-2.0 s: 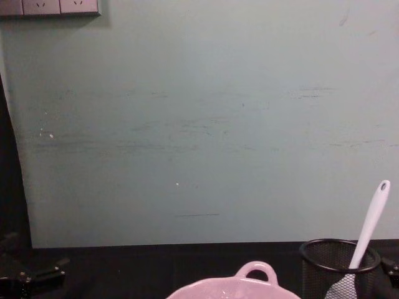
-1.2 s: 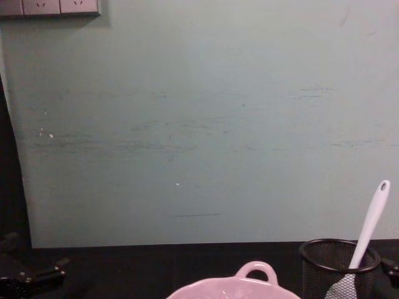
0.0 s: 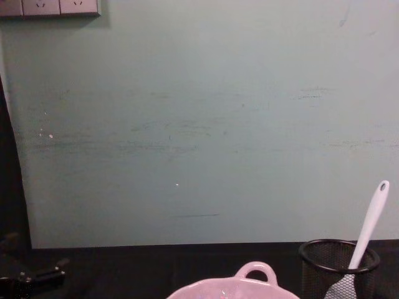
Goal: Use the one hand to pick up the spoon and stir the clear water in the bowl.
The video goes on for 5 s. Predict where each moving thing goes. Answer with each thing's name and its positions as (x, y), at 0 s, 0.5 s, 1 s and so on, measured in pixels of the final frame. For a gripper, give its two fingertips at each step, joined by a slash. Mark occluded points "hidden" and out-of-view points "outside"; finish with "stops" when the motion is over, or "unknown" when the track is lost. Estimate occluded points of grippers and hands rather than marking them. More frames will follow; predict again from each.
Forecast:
white silicone spatula: (358, 256) (358, 256) (358, 256) (358, 256) (357, 256) (356, 252) (353, 224) (347, 168) (347, 159) (348, 152) (328, 155)
robot's right gripper: outside (385, 199)/outside (369, 186)/outside (373, 175)/(398, 201) (375, 180)/(387, 195) (384, 183)/(386, 187) (369, 143)/(373, 145) (351, 70)/(354, 71) (349, 60)/(353, 61) (349, 62)/(353, 62) (338, 61)/(342, 62)

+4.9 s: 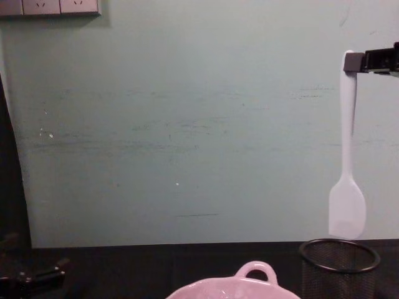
white silicone spatula: (348, 153) (248, 164) (212, 229) (204, 254) (222, 245) (254, 250) (233, 250) (213, 249) (240, 244) (232, 256) (200, 258)
robot's right gripper: (349, 62)/(353, 63) (249, 69)/(253, 70) (208, 144)/(212, 143) (191, 169)/(196, 168) (217, 160)/(221, 159) (242, 167)/(246, 167) (190, 170)/(194, 169) (194, 168)/(198, 168) (240, 163)/(244, 163) (221, 168)/(225, 167) (186, 175)/(190, 174)

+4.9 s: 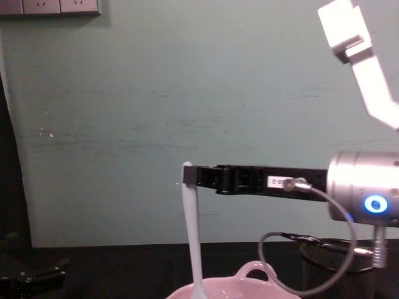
white silicone spatula: (196, 259) (219, 252) (250, 247) (202, 257) (218, 255) (235, 252) (243, 250) (219, 250) (210, 248) (250, 244) (222, 259)
robot's right gripper: (188, 173)/(193, 173) (213, 170)/(217, 169) (238, 165)/(242, 164) (190, 173)/(195, 172) (182, 169)/(186, 168) (242, 160)/(246, 160) (228, 170)/(232, 169) (164, 172)/(169, 171) (207, 166)/(211, 166) (246, 160)/(250, 160) (206, 180)/(210, 179)

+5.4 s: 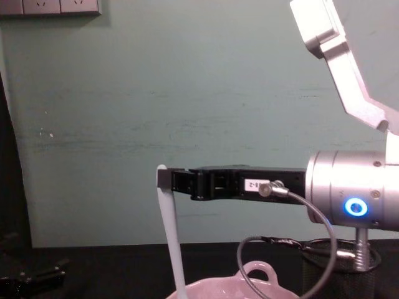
white silicone spatula: (176, 262) (206, 255) (236, 248) (235, 247) (212, 249) (208, 249) (255, 248) (211, 258) (189, 222) (230, 179) (284, 190)
robot's right gripper: (163, 178)/(168, 177) (190, 172)/(194, 172) (241, 162)/(245, 161) (198, 173)/(202, 172) (156, 167)/(161, 166) (204, 166)/(209, 166) (254, 163)/(259, 163) (190, 180)/(195, 179) (169, 146)/(174, 146) (229, 44)/(233, 43) (301, 48)/(305, 48)

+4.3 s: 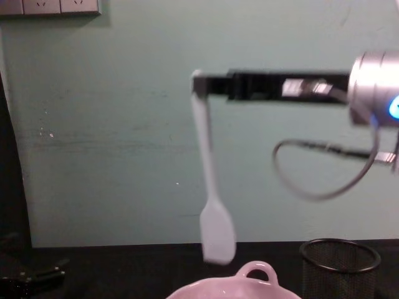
white silicone spatula: (209, 175) (263, 186) (316, 196) (342, 220) (344, 239) (347, 249) (352, 253) (357, 257) stops
robot's right gripper: (199, 82)/(204, 82) (278, 28)/(282, 27) (323, 89)/(327, 89) (352, 142)/(356, 143) (358, 165)/(361, 167) (363, 176)/(366, 178) (374, 190)/(385, 197) (395, 194)/outside outside (397, 248)/outside (394, 261)/outside

